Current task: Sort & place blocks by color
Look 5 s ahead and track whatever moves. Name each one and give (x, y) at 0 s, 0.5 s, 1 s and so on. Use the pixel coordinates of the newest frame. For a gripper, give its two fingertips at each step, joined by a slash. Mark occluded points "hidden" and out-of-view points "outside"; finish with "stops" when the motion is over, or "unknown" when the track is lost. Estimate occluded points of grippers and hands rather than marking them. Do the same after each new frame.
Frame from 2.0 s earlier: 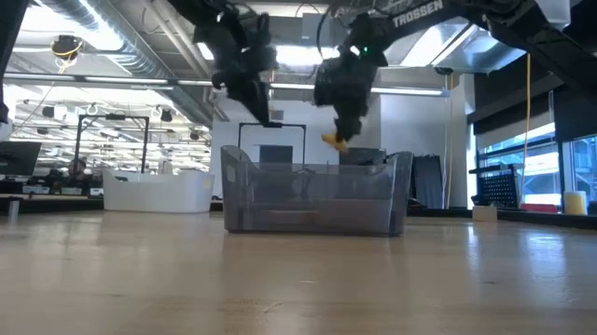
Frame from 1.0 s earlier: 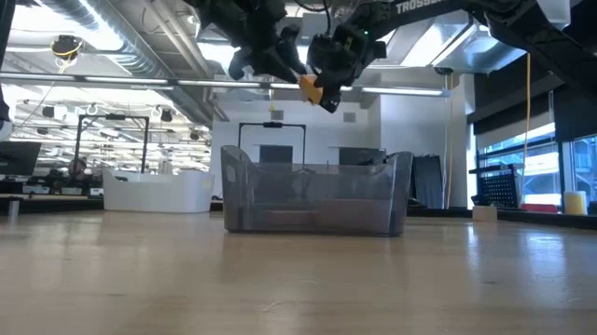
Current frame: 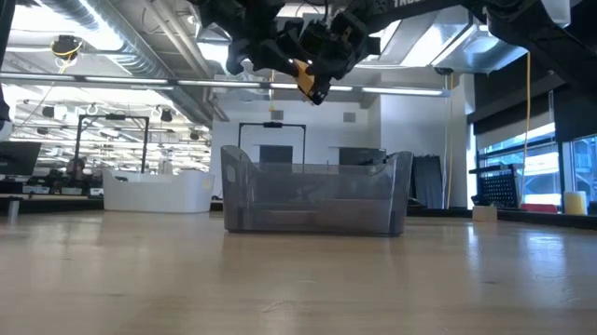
yellow block: (305, 79) (306, 78) (310, 82) (307, 92) (308, 107) (299, 115) (281, 133) (276, 166) (240, 132) (215, 125) (198, 127)
robot's left gripper: (310, 67)/(301, 73) (315, 75)/(305, 81) (312, 78)/(310, 79) (296, 82)/(294, 84) (274, 64)/(273, 65) (269, 70)/(268, 71) (261, 76)/(261, 76) (261, 77)/(261, 77) (254, 65)/(254, 65) (234, 30)/(234, 31) (232, 33)/(232, 33)
robot's right gripper: (306, 72)/(300, 83) (308, 70)/(301, 81) (312, 77)/(305, 88) (310, 86)/(304, 96) (310, 107)/(308, 114) (311, 114)/(309, 119) (284, 136)/(284, 139) (278, 171)/(279, 174) (237, 134)/(240, 138) (213, 125)/(216, 128) (197, 126)/(201, 129)

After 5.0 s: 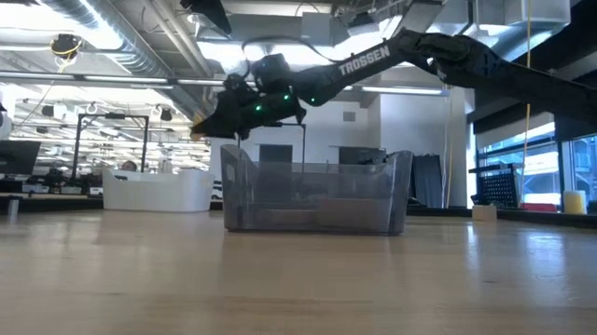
robot's left gripper: (232, 33)/(232, 33) (232, 34)/(232, 34) (232, 34)/(232, 34) (229, 36)/(230, 36) (223, 42)/(224, 41) (241, 75)/(243, 74) (254, 93)/(255, 92) (259, 90)/(260, 89) (267, 100)/(268, 100) (299, 130)/(301, 129) (313, 151)/(316, 149)
robot's right gripper: (197, 126)/(201, 129) (197, 123)/(201, 126) (197, 124)/(203, 127) (205, 103)/(211, 109) (282, 84)/(289, 87) (366, 104)/(376, 103) (424, 150)/(435, 148) (467, 181)/(480, 179) (478, 183)/(491, 181) stops

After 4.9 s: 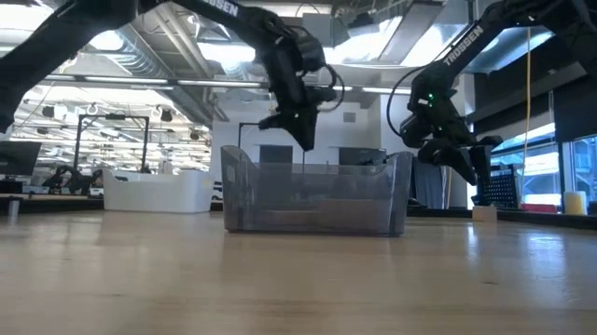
robot's left gripper: (310, 148)/(313, 147) (322, 148)/(330, 144) (317, 158)/(334, 151) (312, 160)/(329, 152) (322, 158)/(340, 149) (313, 187)/(332, 179) (305, 205)/(324, 199) (315, 204)/(334, 197) (308, 206)/(327, 200) (311, 205)/(330, 197) (304, 189)/(321, 180)
robot's right gripper: (475, 184)/(487, 183) (475, 185)/(487, 183) (475, 185)/(487, 183) (473, 185)/(486, 184) (467, 188)/(480, 186) (465, 189)/(478, 187) (465, 189)/(477, 187) (460, 191)/(473, 189) (460, 191)/(473, 189) (459, 191)/(470, 190) (416, 195)/(421, 196)

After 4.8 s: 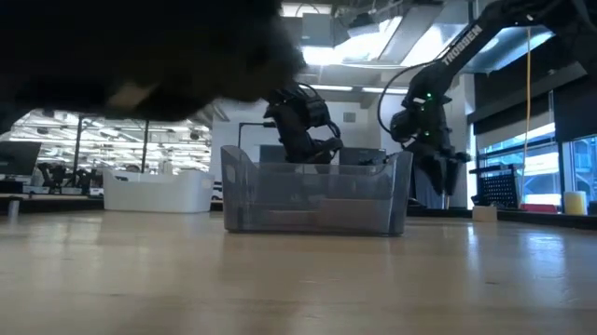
robot's left gripper: (310, 200)/(328, 192) (281, 176)/(296, 169) (268, 145)/(282, 139) (263, 130)/(276, 124) (262, 131)/(275, 125) (254, 131)/(269, 126) (274, 162)/(294, 157) (288, 195)/(307, 188) (292, 201)/(311, 193) (288, 209)/(307, 201) (248, 208)/(269, 205)
robot's right gripper: (439, 195)/(448, 195) (359, 184)/(365, 183) (333, 190)/(339, 192) (337, 208)/(341, 209) (313, 212)/(314, 211) (326, 180)/(329, 182) (342, 106)/(345, 110) (348, 95)/(350, 99) stops

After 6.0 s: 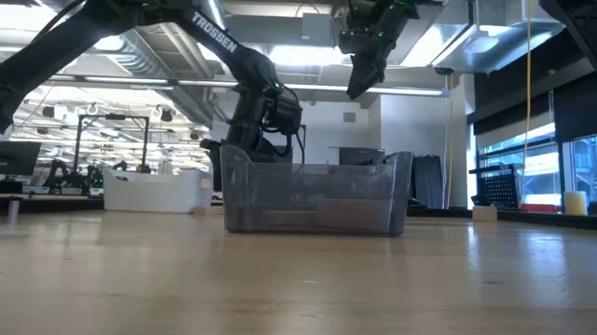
plain wooden block: (210, 210) (207, 210) (204, 210) (204, 210) (211, 211) hidden (298, 124) (312, 141) (304, 173) (307, 175) (314, 177)
robot's left gripper: (217, 190)/(230, 196) (202, 207)/(216, 213) (205, 208)/(219, 216) (211, 213)/(222, 217) (214, 213)/(221, 215) (249, 182)/(253, 182) (307, 126)/(309, 119) (323, 141)/(325, 132) (314, 174)/(318, 167) (317, 176)/(321, 171) (321, 176)/(325, 172)
robot's right gripper: (348, 95)/(351, 99) (348, 95)/(351, 99) (348, 95)/(351, 99) (348, 95)/(351, 99) (349, 95)/(351, 99) (372, 68)/(373, 73) (402, 72)/(403, 77) (411, 48)/(413, 53) (414, 34)/(414, 41) stops

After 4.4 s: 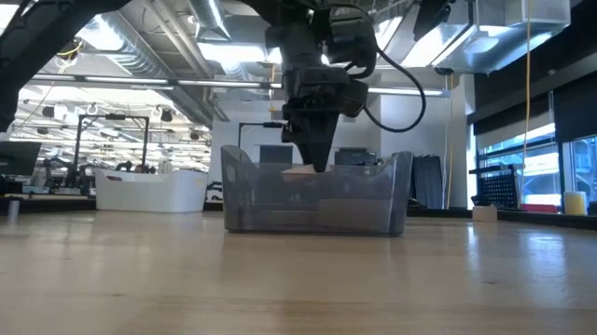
plain wooden block: (306, 175) (313, 177) (317, 176) (318, 183) stops
robot's left gripper: (315, 176)/(319, 172) (320, 177)/(324, 173) (326, 175)/(329, 173) (321, 176)/(325, 173) (322, 176)/(325, 174) (326, 172)/(327, 171) (301, 121)/(302, 118) (285, 97)/(287, 95) stops
robot's right gripper: (414, 34)/(414, 41) (413, 35)/(414, 42) (413, 35)/(414, 42) (413, 35)/(414, 42) (413, 35)/(414, 42) (413, 35)/(414, 42) (418, 51)/(419, 57) (452, 137)/(462, 138) (474, 171)/(482, 171) (475, 179)/(488, 176) (471, 198)/(487, 195)

